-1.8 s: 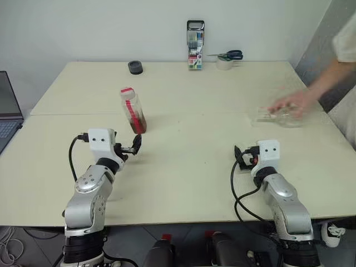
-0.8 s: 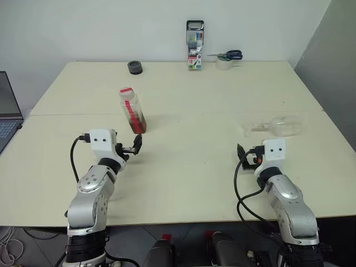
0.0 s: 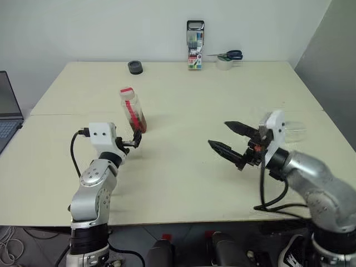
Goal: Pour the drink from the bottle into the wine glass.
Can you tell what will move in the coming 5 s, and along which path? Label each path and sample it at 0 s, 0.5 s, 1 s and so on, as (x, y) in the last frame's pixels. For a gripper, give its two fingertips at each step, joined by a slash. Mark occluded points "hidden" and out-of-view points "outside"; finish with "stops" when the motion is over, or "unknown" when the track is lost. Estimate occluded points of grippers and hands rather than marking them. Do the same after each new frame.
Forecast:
clear plastic bottle with red stripe: (133, 112) (133, 112) (133, 112) (133, 112) (135, 111) (162, 115) (179, 121) (192, 127) (191, 127) (188, 130) (192, 132)
white bottle cap with red stripe: (127, 92) (127, 92) (127, 92) (127, 92) (127, 92) (160, 95) (179, 100) (193, 107) (193, 106) (190, 103) (194, 101)
clear wine glass: (278, 132) (280, 134) (281, 136) (282, 138) (283, 140) hidden hidden (283, 141) stops
left gripper: (113, 127)/(140, 129) (116, 115)/(142, 116) (115, 107)/(140, 108) (117, 103)/(141, 103) (121, 99)/(140, 98) (154, 102)/(172, 104) (170, 108)/(188, 115) (183, 114)/(200, 126) (184, 112)/(201, 123) (190, 112)/(201, 126) (199, 112)/(206, 130)
right gripper: (208, 141)/(224, 122) (195, 144)/(205, 119) (191, 143)/(201, 118) (191, 142)/(202, 118) (190, 141)/(201, 118) (183, 121)/(200, 101) (180, 115)/(199, 99) (179, 112)/(198, 100) (182, 107)/(196, 99) (183, 105)/(187, 94) (189, 105)/(187, 91)

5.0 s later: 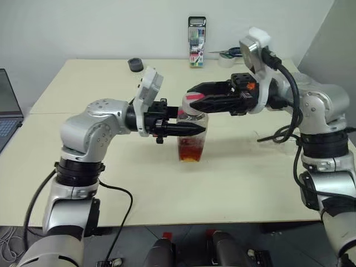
clear plastic bottle with red stripe: (192, 132) (195, 118) (192, 115) (192, 115) (193, 115) (195, 114) (196, 122) (199, 136) (203, 137) (202, 120) (200, 120)
white bottle cap with red stripe: (194, 101) (196, 89) (194, 89) (193, 90) (195, 90) (197, 89) (198, 96) (202, 109) (206, 110) (204, 93) (201, 92)
left gripper: (199, 112)/(206, 130) (197, 100)/(207, 113) (191, 98)/(203, 112) (192, 98)/(205, 111) (194, 98)/(206, 111) (195, 97)/(207, 111) (198, 105)/(208, 119) (205, 119)/(213, 137) (209, 120)/(217, 139) (205, 103)/(215, 120) (202, 103)/(212, 118)
right gripper: (189, 105)/(187, 91) (195, 102)/(210, 85) (180, 91)/(201, 73) (188, 88)/(199, 81) (187, 91)/(198, 81) (183, 93)/(199, 80) (184, 103)/(198, 88) (189, 123)/(194, 99) (188, 126)/(196, 100) (178, 105)/(202, 83) (182, 101)/(203, 80)

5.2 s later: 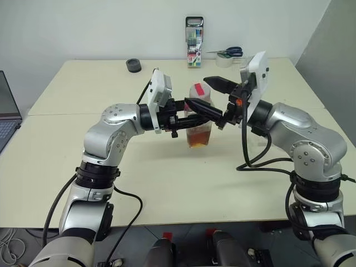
clear plastic bottle with red stripe: (199, 120) (198, 119) (197, 119) (197, 119) (197, 123) (194, 130) (189, 126) (180, 120) (167, 114) (130, 105) (106, 109)
white bottle cap with red stripe: (200, 92) (199, 92) (198, 92) (198, 92) (199, 97) (201, 87) (234, 115) (226, 135) (221, 147) stops
left gripper: (201, 103)/(211, 118) (200, 103)/(210, 117) (199, 102)/(209, 117) (199, 102)/(209, 117) (200, 106)/(211, 122) (199, 115)/(207, 131) (190, 111)/(202, 123) (178, 105)/(193, 115) (162, 100)/(180, 108) (119, 93)/(139, 96) (93, 98)/(112, 97)
right gripper: (184, 99)/(203, 79) (186, 100)/(204, 80) (187, 102)/(203, 81) (184, 98)/(199, 80) (188, 101)/(196, 87) (192, 95)/(196, 77) (225, 116)/(235, 109) (213, 135)/(229, 128) (202, 142)/(222, 133) (188, 123)/(206, 103) (178, 120)/(194, 98)

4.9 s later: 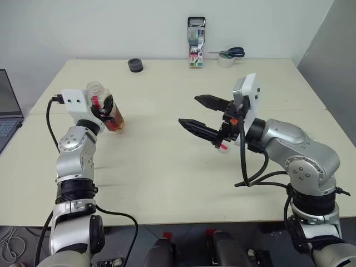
clear plastic bottle with red stripe: (106, 107) (106, 116) (105, 116) (104, 116) (103, 116) (103, 116) (103, 116) (105, 116) (106, 116) (108, 115) (94, 120)
white bottle cap with red stripe: (223, 147) (222, 147) (221, 147) (221, 147) (221, 147) (221, 147) (221, 147) (221, 147) (222, 147) (224, 148) (213, 146)
clear wine glass: (283, 141) (283, 141) (283, 141) (283, 141) (283, 141) (283, 141) (283, 141) (283, 141) (284, 115) (286, 121) (240, 113)
left gripper: (93, 96)/(112, 95) (92, 105)/(112, 105) (121, 119)/(137, 128) (149, 133)/(162, 152) (169, 142)/(176, 165) (173, 143)/(179, 167) (175, 141)/(181, 166) (175, 139)/(181, 164) (176, 138)/(182, 163) (177, 139)/(184, 163) (168, 132)/(178, 155)
right gripper: (179, 120)/(194, 98) (175, 122)/(191, 99) (199, 136)/(217, 120) (224, 151)/(243, 141) (250, 134)/(269, 146) (259, 129)/(271, 148) (258, 128)/(268, 147) (260, 131)/(266, 139) (268, 122)/(273, 125) (270, 133)/(275, 133) (231, 126)/(237, 125)

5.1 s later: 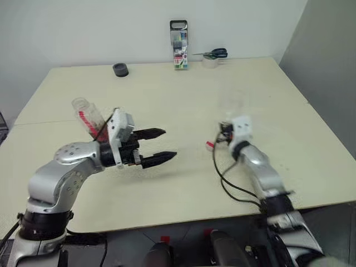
clear plastic bottle with red stripe: (92, 121) (95, 118) (99, 117) (98, 118) (103, 116) (105, 115) (105, 115) (105, 115) (106, 116) (126, 77) (149, 68)
white bottle cap with red stripe: (211, 146) hidden hidden (216, 146) hidden (221, 147) (221, 147) (221, 147) hidden (222, 147) (222, 147)
clear wine glass: (230, 111) (185, 96) (182, 107) (182, 110) (186, 110) stops
left gripper: (166, 131)/(177, 153) (117, 150)/(141, 159) (106, 149)/(132, 156) (106, 146)/(132, 155) (101, 139)/(126, 145) (91, 130)/(116, 134) (89, 116)/(115, 118) (90, 111)/(117, 112) (96, 113)/(116, 114) (121, 75)/(139, 81) (149, 53)/(154, 71)
right gripper: (224, 124)/(229, 123) (180, 108)/(186, 107) (179, 118)/(185, 117) (173, 131)/(190, 126) (190, 137)/(204, 125) (201, 151)/(210, 127) (198, 144)/(209, 119) (197, 141)/(210, 117) (199, 135)/(213, 113) (203, 114)/(220, 96) (197, 106)/(215, 87)

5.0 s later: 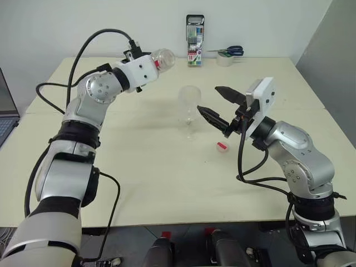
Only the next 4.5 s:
clear plastic bottle with red stripe: (149, 68) (160, 67) (162, 68) (161, 67) (159, 65) (155, 61) (147, 57) (98, 94) (101, 117) (101, 117)
left gripper: (149, 53)/(154, 71) (166, 54)/(165, 73) (168, 58)/(164, 76) (169, 57)/(163, 75) (167, 55)/(161, 73) (159, 52)/(161, 67) (146, 49)/(163, 61) (90, 93)/(108, 92) (92, 114)/(111, 113) (90, 120)/(116, 121)
right gripper: (197, 106)/(215, 87) (196, 105)/(214, 87) (195, 107)/(213, 90) (195, 108)/(212, 91) (195, 108)/(212, 91) (195, 111)/(212, 93) (196, 115)/(212, 97) (199, 152)/(211, 131) stops

